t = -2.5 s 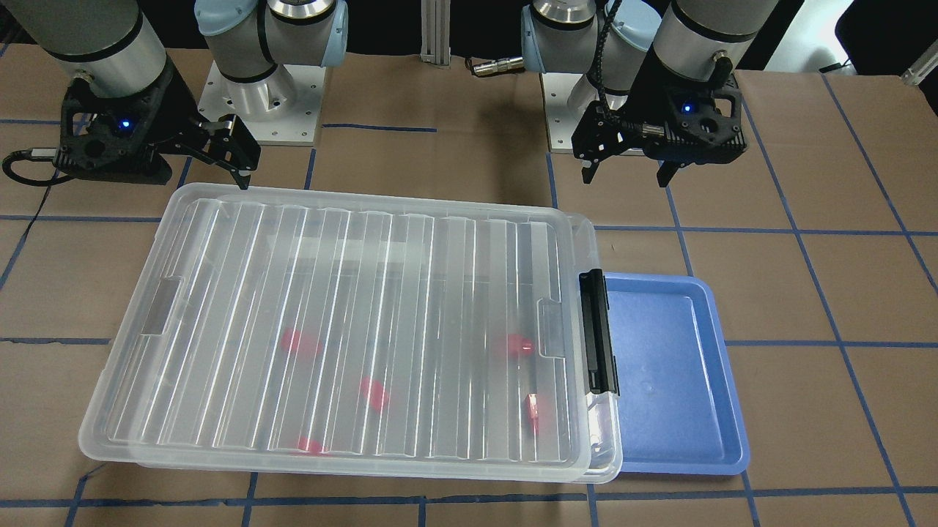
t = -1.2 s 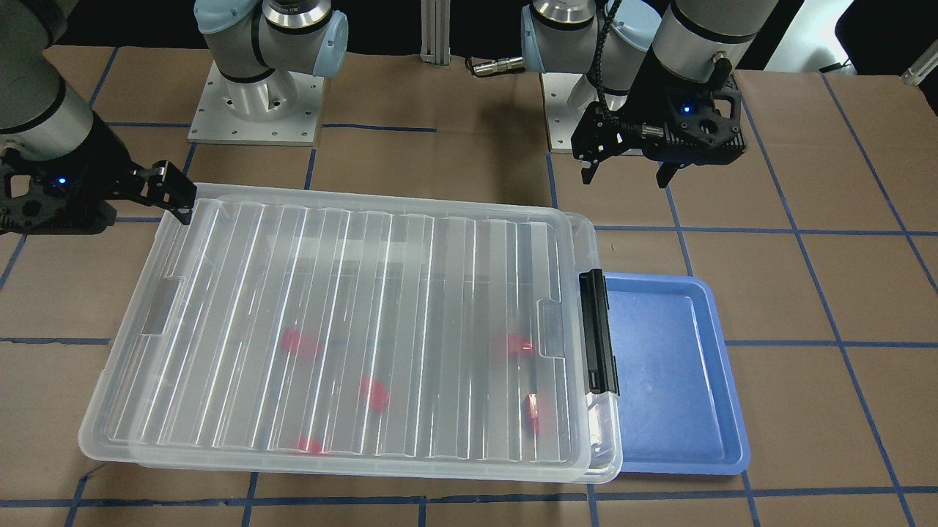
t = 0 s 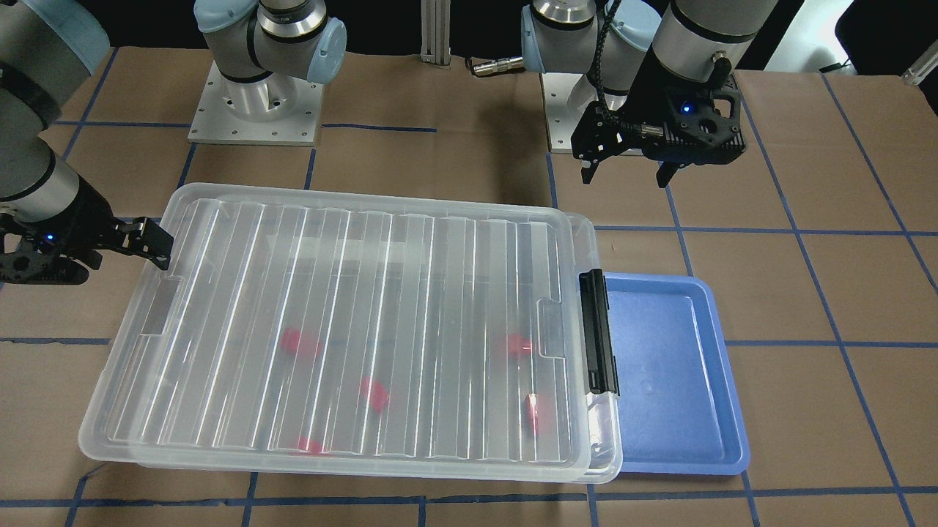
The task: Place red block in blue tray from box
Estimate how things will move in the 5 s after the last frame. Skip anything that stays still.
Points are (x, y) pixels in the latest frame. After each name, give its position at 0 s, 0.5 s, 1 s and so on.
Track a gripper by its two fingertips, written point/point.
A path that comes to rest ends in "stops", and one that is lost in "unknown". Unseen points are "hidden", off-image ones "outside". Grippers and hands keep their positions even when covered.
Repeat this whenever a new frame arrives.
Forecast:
clear ribbed plastic lid: (355, 332) (319, 327) (284, 322) (252, 316) (230, 309) (210, 304) (192, 300) stops
robot's left gripper: (656, 183)/(587, 180) (655, 183)/(587, 180) (656, 183)/(587, 180) (655, 183)/(587, 180) (655, 184)/(587, 181) (653, 189)/(585, 185) (640, 204)/(573, 193) (595, 249)/(534, 221) (571, 284)/(537, 232) (552, 312)/(545, 257) (538, 356)/(536, 302)
robot's right gripper: (165, 264)/(101, 263) (150, 263)/(86, 263) (116, 263)/(51, 266) (73, 269)/(5, 275) (46, 271)/outside (17, 262)/outside outside outside (7, 211)/outside (102, 195)/(31, 183) (223, 184)/(152, 173)

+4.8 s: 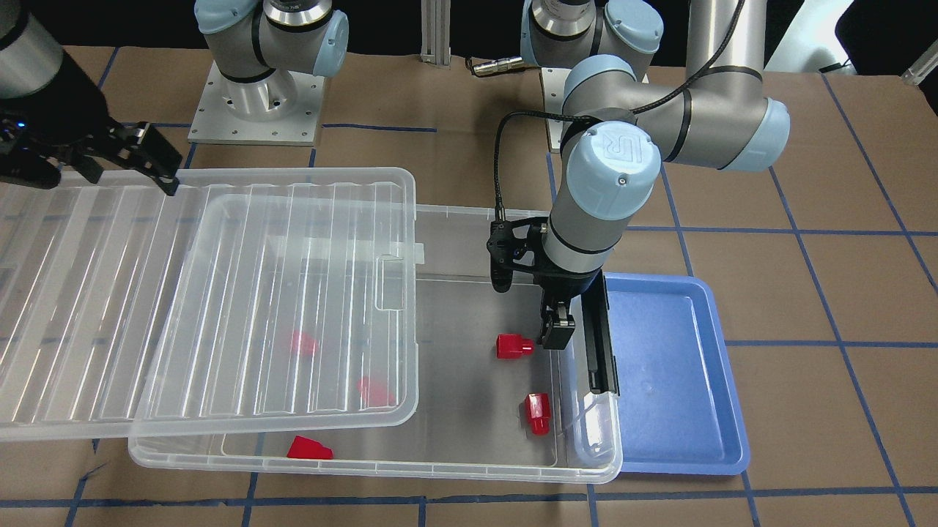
red block: (513, 346) (512, 348) (512, 351) (515, 346) (528, 324) (628, 311) (678, 322) (654, 352) (646, 359) stops
robot's left gripper: (544, 337)/(540, 283) (534, 368)/(531, 316) (521, 383)/(520, 334) (517, 372)/(517, 349) (535, 342)/(533, 322) (633, 316)/(626, 294) (686, 341)/(681, 319) (658, 366)/(655, 347) (647, 374)/(644, 353) (655, 383)/(648, 336) (678, 326)/(663, 273)
robot's right gripper: (171, 189)/(100, 177) (241, 182)/(170, 172) (245, 180)/(175, 170) (244, 181)/(173, 171) (245, 181)/(174, 171) (246, 182)/(175, 172) (232, 185)/(161, 177) (116, 188)/(42, 188) outside outside outside

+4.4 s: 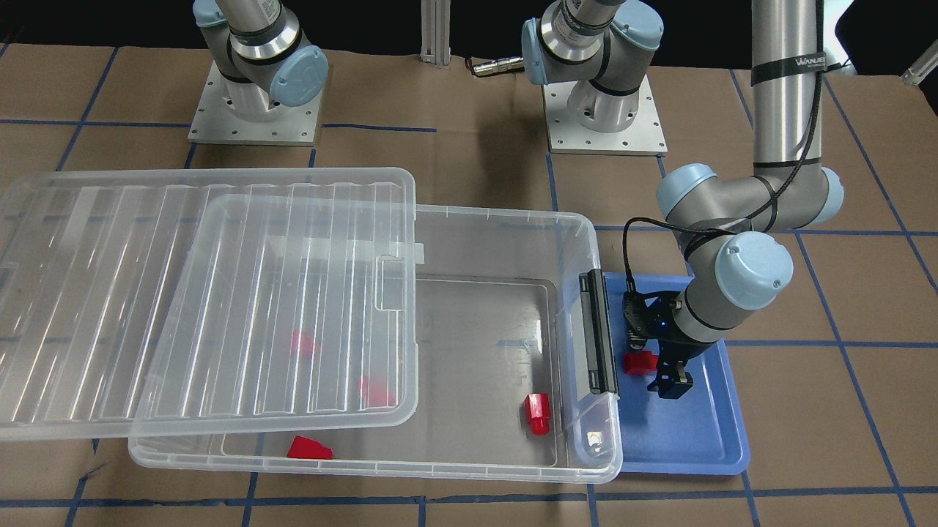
clear ribbed plastic lid: (191, 300) (191, 300) (191, 300) (199, 304) (212, 309) (230, 317) (253, 324) (278, 328) (306, 330) (333, 332) (356, 334)
robot's left gripper: (651, 382)/(646, 341) (674, 339)/(661, 286) (684, 269)/(662, 213) (685, 238)/(650, 184) (701, 220)/(639, 184) (682, 199)/(612, 188) (663, 188)/(593, 185) stops
robot's right gripper: outside outside outside (9, 215)/outside (24, 217)/outside (41, 224)/outside (61, 233)/(1, 229) (87, 240)/(27, 239) (116, 247)/(55, 249) (145, 251)/(83, 254) (150, 253)/(88, 256)

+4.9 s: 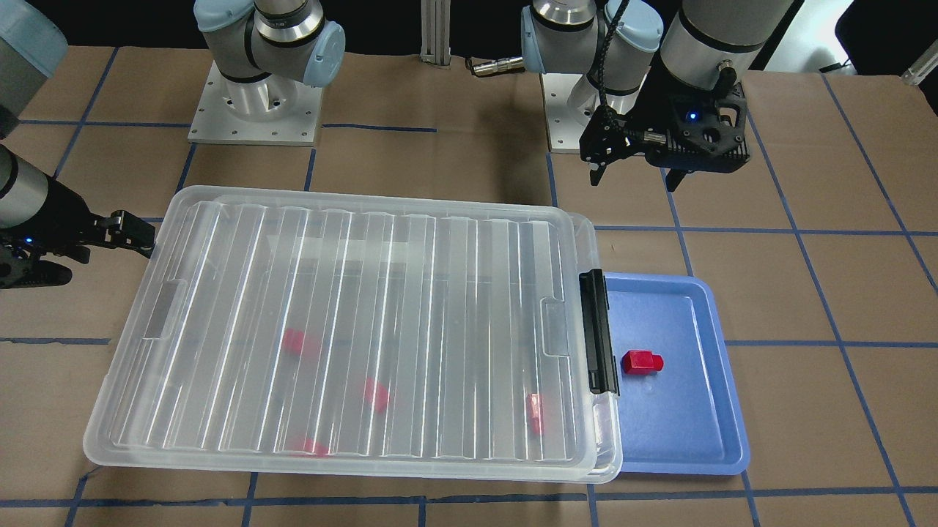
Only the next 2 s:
robot's right gripper: (151, 253)/(89, 256) (117, 246)/(48, 249) (149, 206)/(74, 203) (251, 187)/(177, 180) (264, 183)/(191, 176)

